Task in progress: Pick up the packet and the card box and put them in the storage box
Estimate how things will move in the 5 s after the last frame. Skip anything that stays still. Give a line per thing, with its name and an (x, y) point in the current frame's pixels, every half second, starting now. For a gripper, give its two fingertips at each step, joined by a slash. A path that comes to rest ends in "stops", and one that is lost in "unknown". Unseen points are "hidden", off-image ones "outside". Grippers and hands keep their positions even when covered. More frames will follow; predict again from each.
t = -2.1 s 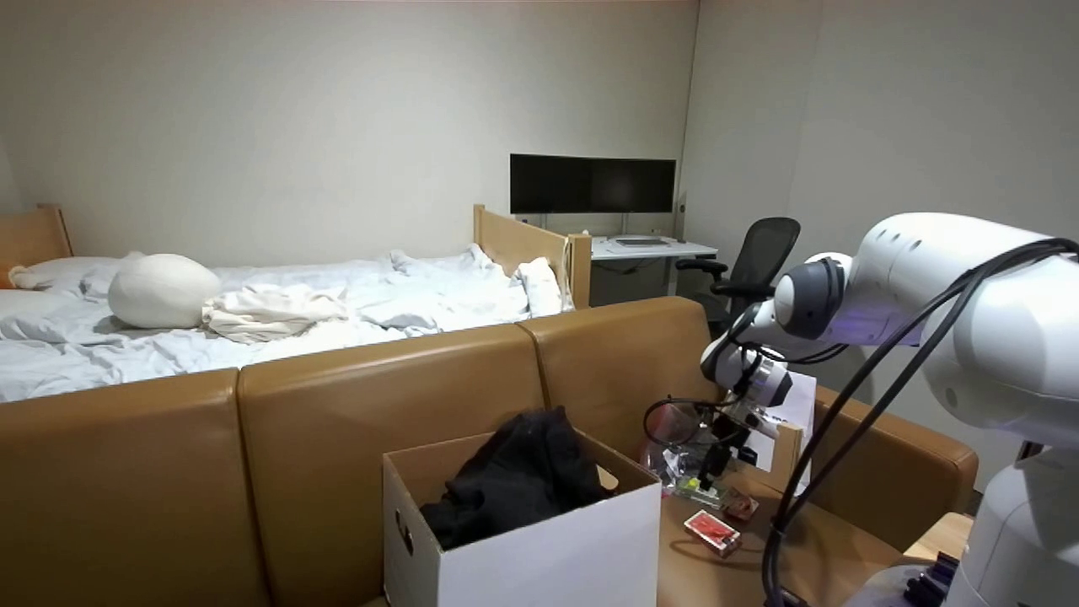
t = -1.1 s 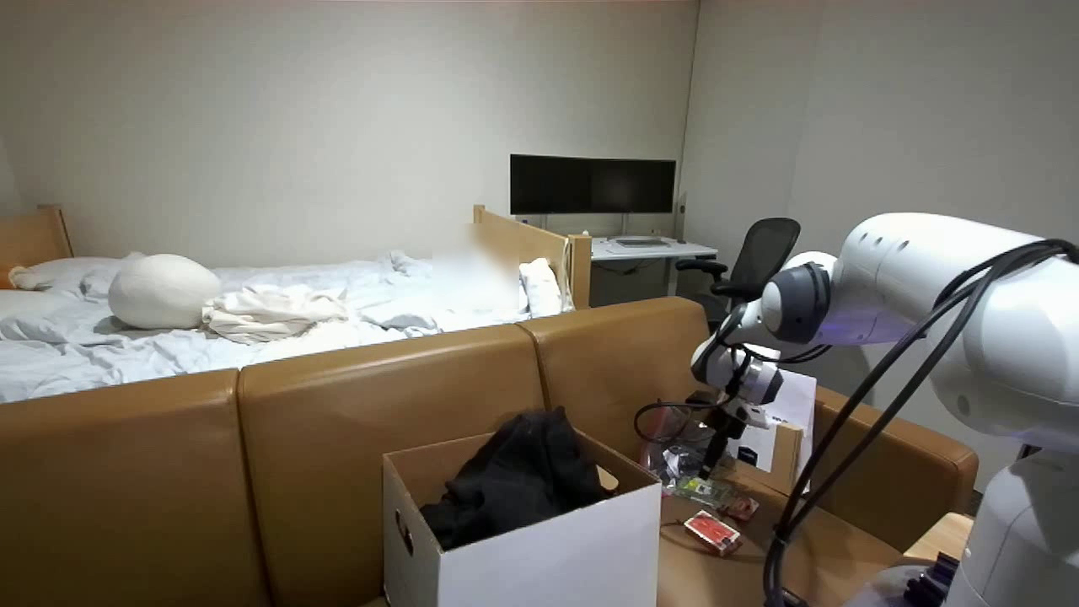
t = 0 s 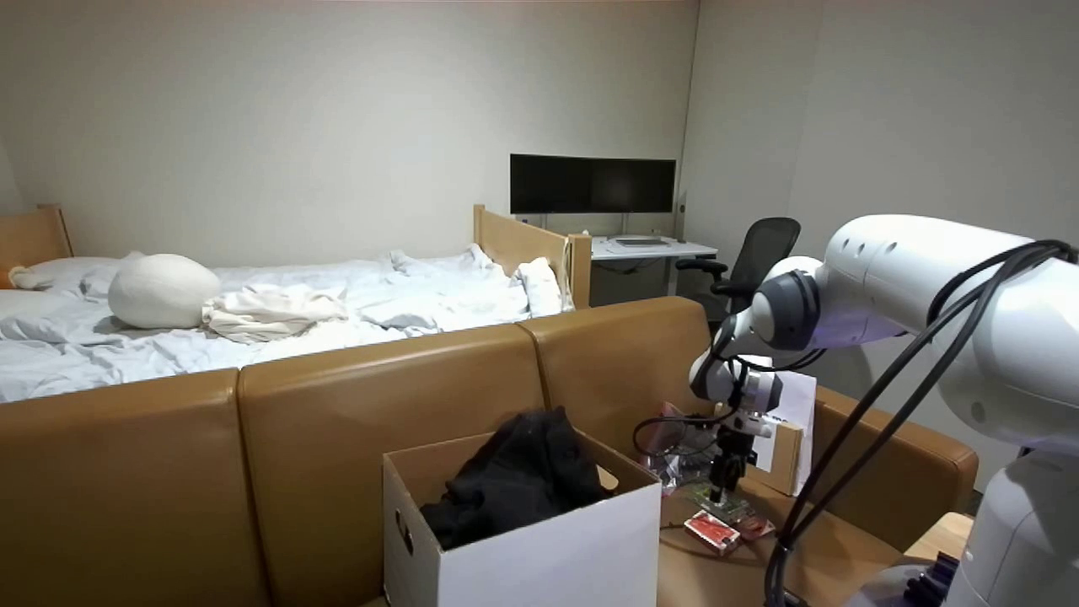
gripper: (716, 502)/(730, 498) (722, 501)/(738, 496) (726, 505)/(744, 500) (732, 508)/(756, 506) (733, 508)/(758, 507) (731, 509)/(757, 506) (724, 509)/(748, 501) (718, 500)/(738, 489) (731, 486)/(750, 479) (733, 473)/(747, 473) (730, 492)/(749, 495)

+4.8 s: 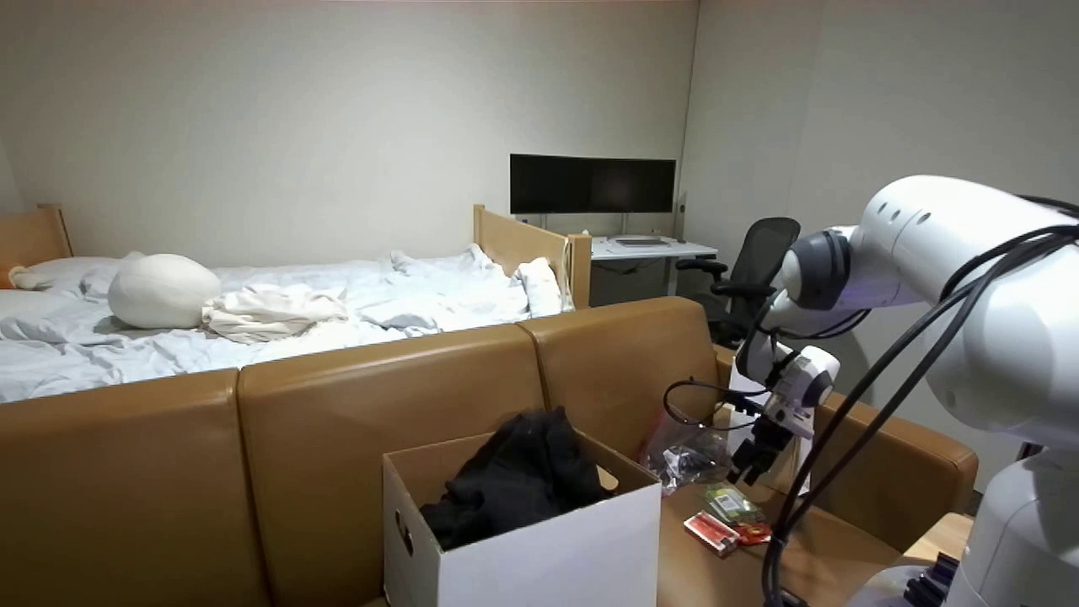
green and red plastic packet: (740, 513) (737, 516) (734, 518) (731, 520) (723, 523) (716, 527) (715, 514) (718, 495) (717, 457) (707, 424) (694, 404)
red playing card box: (711, 533) (711, 533) (711, 533) (709, 533) (699, 540) (688, 547) stops
gripper: (731, 482)/(747, 484) (724, 499)/(746, 502) (724, 500)/(748, 503) (719, 500)/(741, 507) (721, 505)/(729, 511) (721, 507)/(722, 509) (720, 504)/(721, 505) (722, 482)/(722, 483) (717, 435)/(717, 435) (704, 402)/(704, 402) (688, 378)/(688, 378)

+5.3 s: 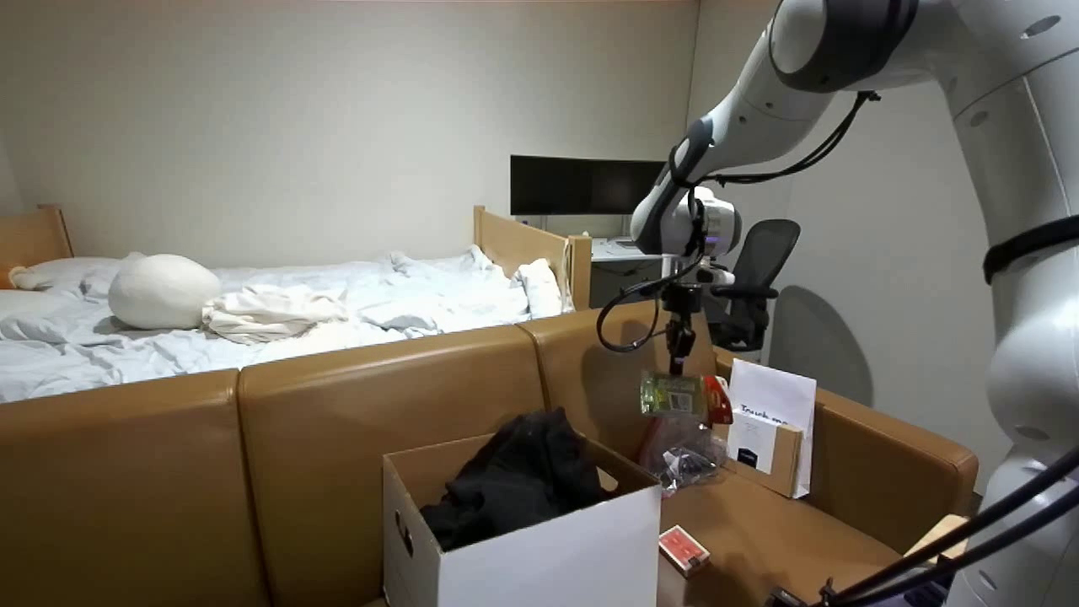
green and red plastic packet: (685, 398) (623, 373) (588, 457) (577, 497) stops
gripper: (676, 373)/(676, 373) (619, 351)/(617, 350) (564, 343)/(556, 340) (588, 338)/(564, 333) (669, 322)/(643, 320) (705, 380)/(691, 365) (710, 472)/(692, 459) (722, 504)/(701, 502) (726, 522)/(711, 518) (727, 522)/(711, 517) (726, 526)/(708, 510)

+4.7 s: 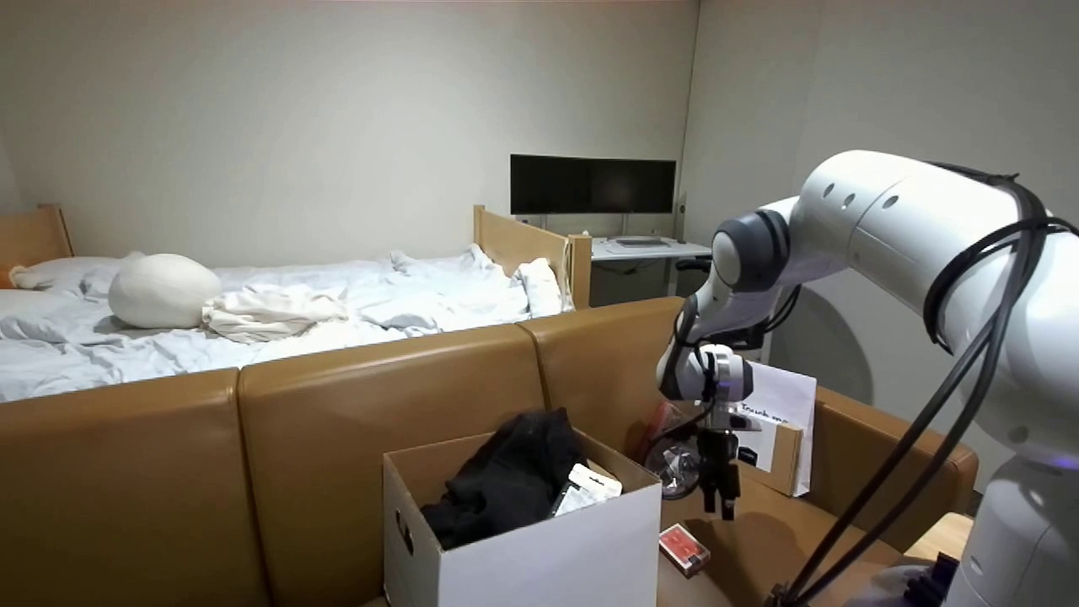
gripper: (728, 520)/(712, 513) (724, 535)/(704, 514) (689, 524)/(668, 494) (687, 529)/(659, 505) (684, 539)/(649, 526) (694, 544)/(658, 547) (696, 532)/(669, 536) (697, 532)/(676, 538) (702, 530)/(688, 538) (693, 529)/(684, 531) (682, 527)/(678, 523)

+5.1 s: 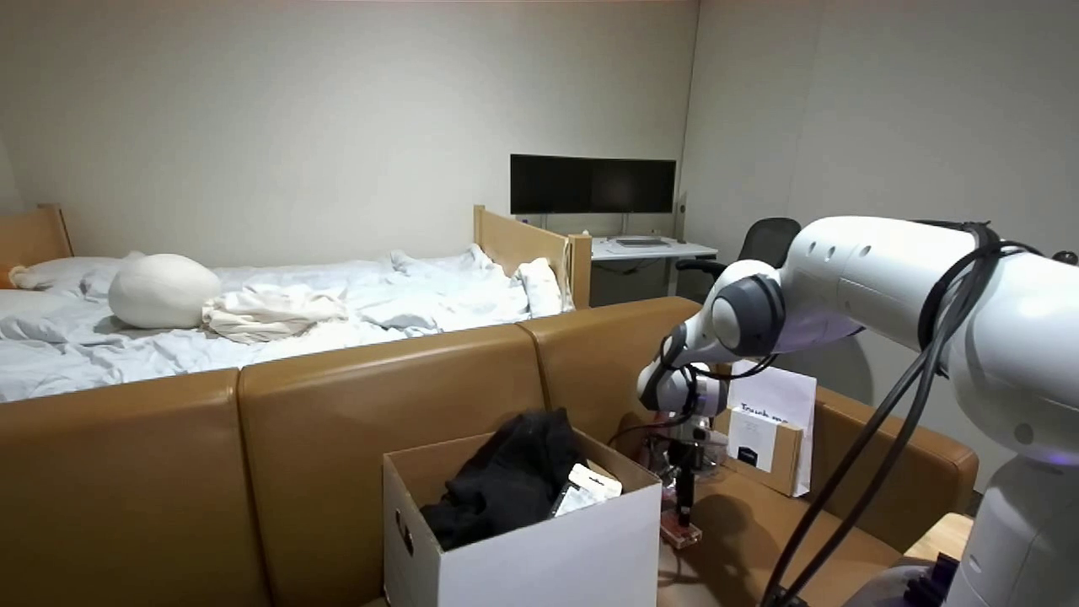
red playing card box: (676, 529) (675, 529) (673, 531) (671, 533) (670, 531) (671, 532) (670, 533) (669, 533) (671, 532) (681, 521) (686, 491)
gripper: (684, 526)/(682, 521) (711, 527)/(717, 523) (707, 525)/(705, 522) (689, 528)/(686, 527) (678, 528)/(683, 526) (666, 532)/(677, 530) (661, 534)/(677, 531) (657, 539)/(674, 535) (658, 540)/(674, 536) (671, 528)/(688, 526) (683, 506)/(692, 505)

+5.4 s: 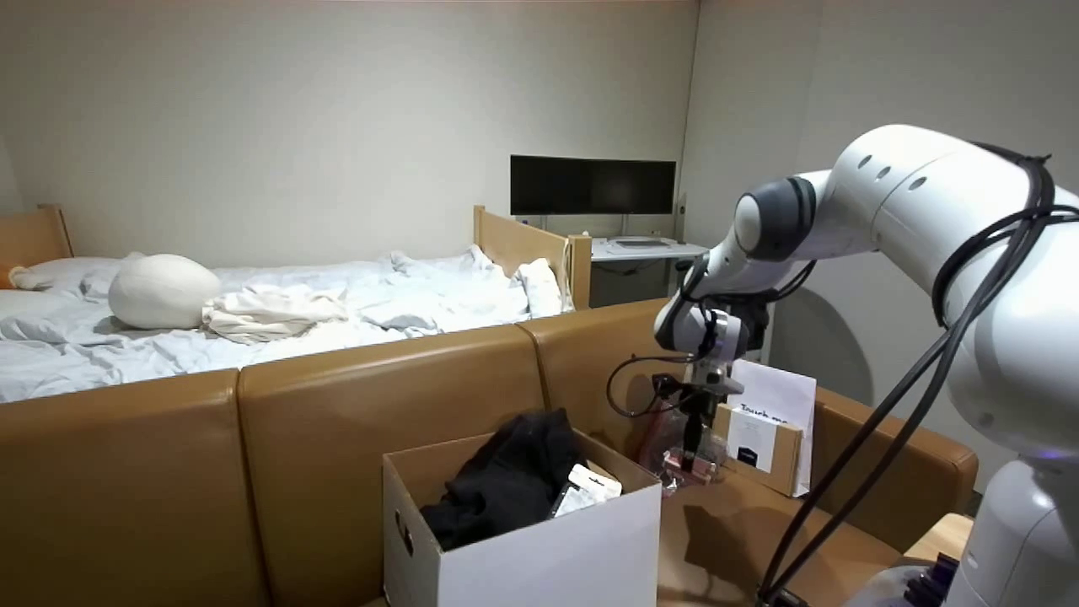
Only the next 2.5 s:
red playing card box: (690, 467) (678, 435) (604, 437) hidden hidden hidden
gripper: (687, 472)/(687, 473) (682, 439)/(673, 441) (611, 402)/(593, 405) (578, 381)/(556, 387) (646, 382)/(629, 379) (690, 410)/(679, 389)

